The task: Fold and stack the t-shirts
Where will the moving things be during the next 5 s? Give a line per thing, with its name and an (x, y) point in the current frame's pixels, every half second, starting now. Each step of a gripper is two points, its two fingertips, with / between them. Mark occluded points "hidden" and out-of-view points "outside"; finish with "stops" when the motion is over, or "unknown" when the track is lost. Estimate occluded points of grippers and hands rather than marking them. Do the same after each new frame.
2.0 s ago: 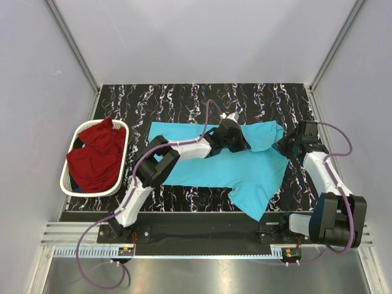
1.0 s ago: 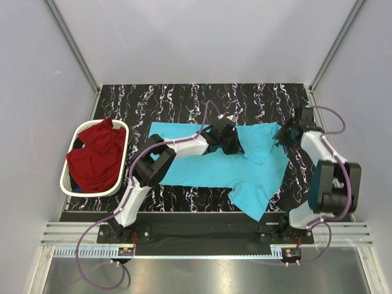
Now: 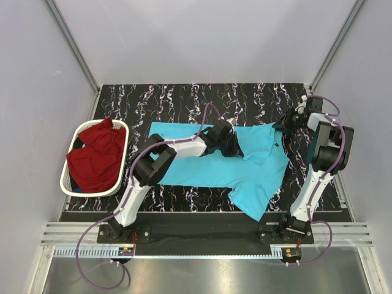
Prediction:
turquoise t-shirt: (224, 162) (224, 162) (224, 163) (224, 163) (224, 163) (224, 163) (224, 163) (224, 163) (223, 163) (226, 160) (231, 155)
robot's left gripper: (244, 155)/(244, 155) (243, 155)/(243, 155) (242, 156)/(242, 156) (242, 155)/(242, 155) (240, 155)/(240, 155) (240, 155)/(240, 155) (238, 153)/(238, 153) (234, 157)/(236, 157) (213, 130)/(217, 129) (188, 132)/(191, 131) (190, 116)/(193, 115)
robot's right gripper: (273, 126)/(276, 128) (275, 127)/(275, 127) (281, 134)/(281, 134) (281, 134)/(284, 138) (266, 150)/(271, 155) (264, 156)/(265, 157) (265, 155)/(265, 155) (264, 158)/(265, 160) (266, 140)/(270, 144) (273, 131)/(276, 133) (278, 116)/(282, 119)

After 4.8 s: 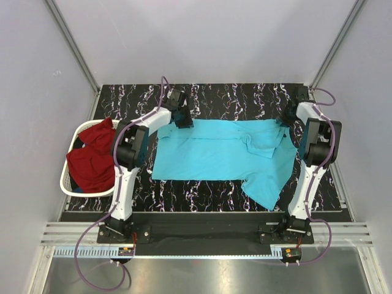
turquoise t-shirt: (230, 156) (232, 153) (232, 153) (232, 153) (232, 153) (232, 153) (235, 147) stops
robot's left gripper: (189, 126)/(192, 125) (182, 110)/(186, 109) (170, 143)/(175, 142) (164, 150)/(170, 148) (171, 149)/(175, 147) (167, 125)/(172, 124) (166, 124)/(170, 123) (163, 125)/(167, 125) (164, 133)/(167, 132) (163, 135)/(166, 135) (165, 127)/(169, 127)
robot's right gripper: (278, 122)/(281, 125) (280, 113)/(286, 117) (275, 159)/(279, 165) (270, 184)/(275, 194) (275, 149)/(278, 155) (273, 138)/(277, 142) (274, 130)/(278, 134) (274, 128)/(278, 132) (278, 125)/(282, 129) (278, 137)/(285, 143) (283, 168)/(288, 178)

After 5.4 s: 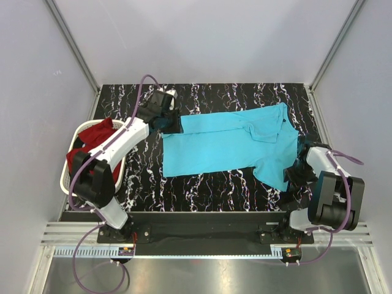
turquoise t-shirt: (235, 145) (235, 144) (233, 142) (232, 141) (232, 141) (232, 140) (232, 135) (232, 130) stops
robot's left gripper: (177, 132)/(182, 131) (170, 133)/(174, 132) (161, 157)/(164, 153) (163, 179)/(166, 174) (167, 179)/(169, 173) (167, 172)/(167, 172) (167, 154)/(167, 154) (168, 141)/(168, 141) (166, 138)/(166, 138) (162, 140)/(162, 140) (161, 137)/(163, 135)
robot's right gripper: (285, 182)/(290, 190) (285, 183)/(285, 183) (285, 167)/(285, 167) (284, 158)/(284, 158) (284, 156)/(284, 156) (287, 150)/(287, 150) (288, 125)/(288, 125) (280, 112)/(280, 112) (282, 106)/(282, 106) (284, 110)/(284, 110) (280, 106)/(280, 106)

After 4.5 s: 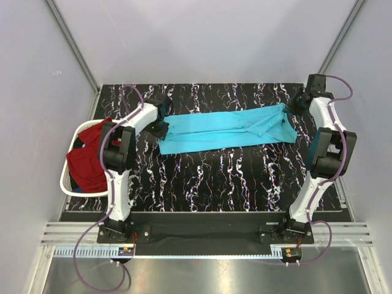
robot's left gripper: (162, 140)/(162, 140) (161, 137)/(162, 135) (165, 130)/(168, 127) (166, 132)/(169, 130) (165, 140)/(168, 138) (165, 141)/(167, 138) (164, 141)/(166, 139) (164, 141)/(166, 139) (162, 143)/(165, 140) (160, 148)/(163, 145) (163, 131)/(166, 129)
robot's right gripper: (284, 110)/(284, 110) (280, 105)/(280, 105) (272, 103)/(272, 103) (268, 105)/(268, 105) (265, 100)/(265, 100) (265, 101)/(273, 104) (258, 117)/(266, 124) (255, 122)/(262, 128) (258, 126)/(262, 130) (260, 128)/(263, 131) (263, 105)/(265, 107)

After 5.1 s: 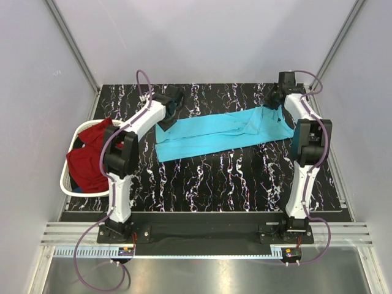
turquoise t-shirt: (226, 133) (224, 134) (222, 136) (222, 136) (222, 136) (222, 136) (222, 135) (220, 137) (215, 143) (212, 149) (211, 154)
robot's left gripper: (164, 130)/(167, 127) (156, 138)/(158, 136) (153, 147)/(156, 145) (161, 142)/(164, 140) (161, 160)/(164, 158) (161, 161)/(164, 159) (167, 143)/(170, 142) (169, 134)/(169, 134) (166, 148)/(166, 148) (168, 178)/(168, 178) (183, 151)/(187, 152)
robot's right gripper: (261, 103)/(263, 104) (263, 113)/(264, 114) (264, 108)/(265, 109) (276, 109)/(278, 110) (281, 127)/(282, 128) (287, 125)/(288, 126) (287, 121)/(289, 122) (283, 113)/(286, 116) (270, 129)/(274, 133) (272, 132)/(277, 138) (272, 121)/(276, 125)

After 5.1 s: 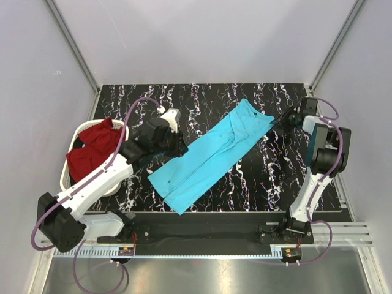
turquoise t-shirt: (211, 155) (213, 154) (224, 146) (225, 145) (223, 151) (220, 157) (219, 159) (221, 156) (225, 152) stops
robot's left gripper: (183, 148)/(187, 149) (178, 147)/(184, 149) (175, 151)/(182, 152) (173, 169)/(180, 171) (176, 176)/(176, 176) (174, 196)/(174, 196) (173, 197)/(173, 197) (176, 197)/(176, 197) (175, 198)/(179, 197) (178, 189)/(185, 189) (186, 190)/(189, 190)
robot's right gripper: (271, 123)/(275, 126) (274, 122)/(275, 122) (276, 102)/(279, 104) (273, 106)/(280, 114) (268, 111)/(274, 119) (261, 110)/(266, 115) (259, 110)/(264, 114) (261, 106)/(262, 108) (258, 97)/(259, 98) (261, 107)/(266, 113) (236, 150)/(245, 156)

